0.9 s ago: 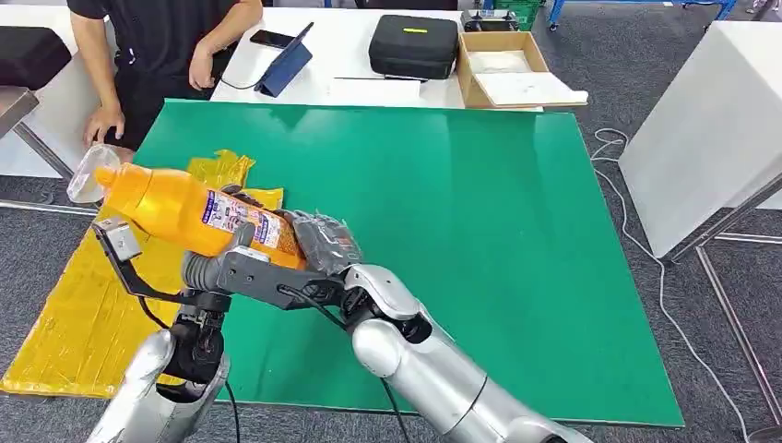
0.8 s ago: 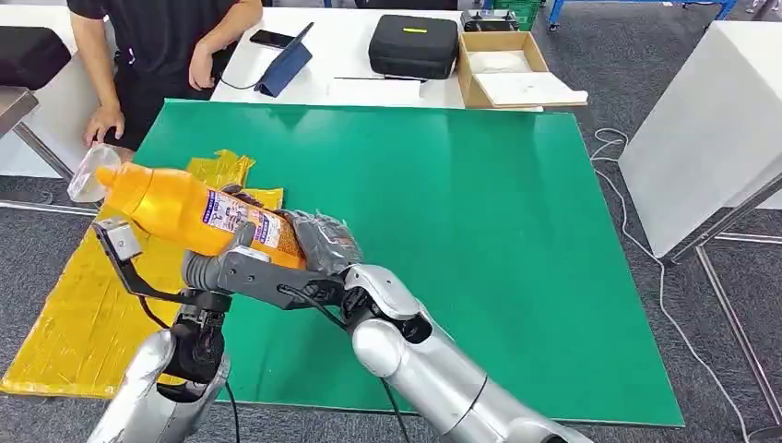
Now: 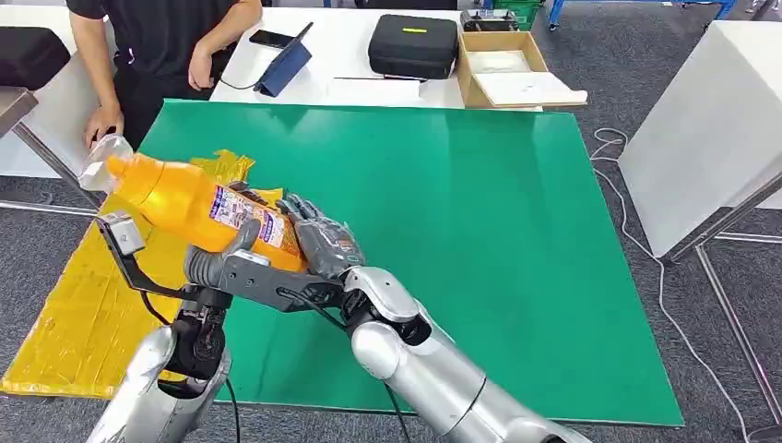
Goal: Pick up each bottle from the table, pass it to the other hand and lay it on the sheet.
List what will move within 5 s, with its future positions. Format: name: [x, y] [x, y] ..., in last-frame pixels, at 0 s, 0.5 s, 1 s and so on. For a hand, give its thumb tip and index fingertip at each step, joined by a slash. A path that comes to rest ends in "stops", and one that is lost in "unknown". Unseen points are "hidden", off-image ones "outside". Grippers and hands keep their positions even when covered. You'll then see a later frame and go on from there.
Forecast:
orange drink bottle: [200, 209] [202, 209] [180, 216] [151, 221] [152, 221] [181, 227] [168, 257] [163, 283] [193, 271] [207, 268] [177, 221]
left robot hand: [253, 221]/[238, 186] [254, 221]/[240, 185] [225, 223]/[211, 184] [202, 231]/[181, 190] [208, 234]/[171, 188] [212, 252]/[178, 192] [187, 283]/[175, 227] [172, 308]/[178, 255] [203, 313]/[197, 250] [194, 284]/[190, 229] [174, 248]/[187, 200]
right robot hand: [252, 253]/[276, 202] [253, 253]/[277, 202] [323, 263]/[349, 207] [397, 252]/[418, 185] [438, 258]/[461, 181] [451, 263]/[474, 184] [458, 278]/[474, 195] [464, 292]/[473, 206] [460, 302]/[468, 214] [483, 300]/[486, 209] [482, 280]/[480, 192]
human hand on the left: [119, 135]/[100, 141] [119, 133]/[100, 141] [119, 136]/[100, 143] [119, 137]/[100, 145] [119, 138]/[100, 145] [119, 137]/[100, 144] [119, 137]/[100, 144] [119, 137]/[100, 144] [119, 139]/[99, 147] [105, 147]/[86, 164] [96, 123]/[80, 148]

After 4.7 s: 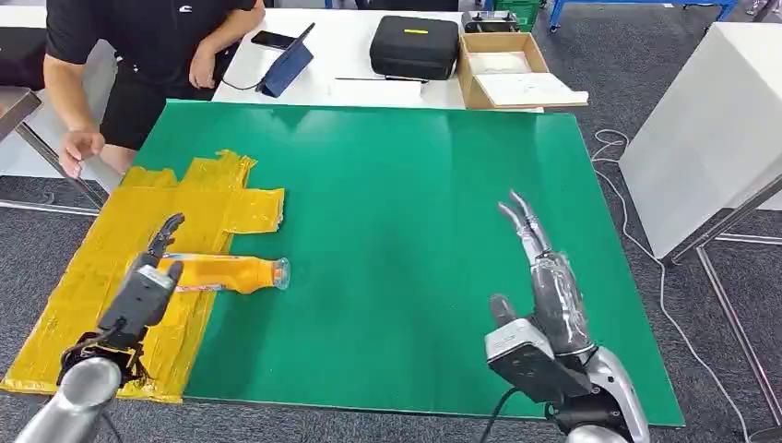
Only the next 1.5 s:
orange drink bottle: [207, 273] [158, 186] [110, 100] [61, 13]
left robot hand: [178, 264]/[182, 217] [171, 237]/[190, 189] [165, 209]/[198, 161] [158, 181]/[207, 133]
right robot hand: [499, 297]/[499, 204] [472, 268]/[468, 184] [445, 238]/[437, 164] [418, 208]/[407, 144]
human hand on the left: [96, 152]/[77, 174] [96, 103]/[83, 130] [95, 55]/[88, 86] [94, 6]/[94, 43]

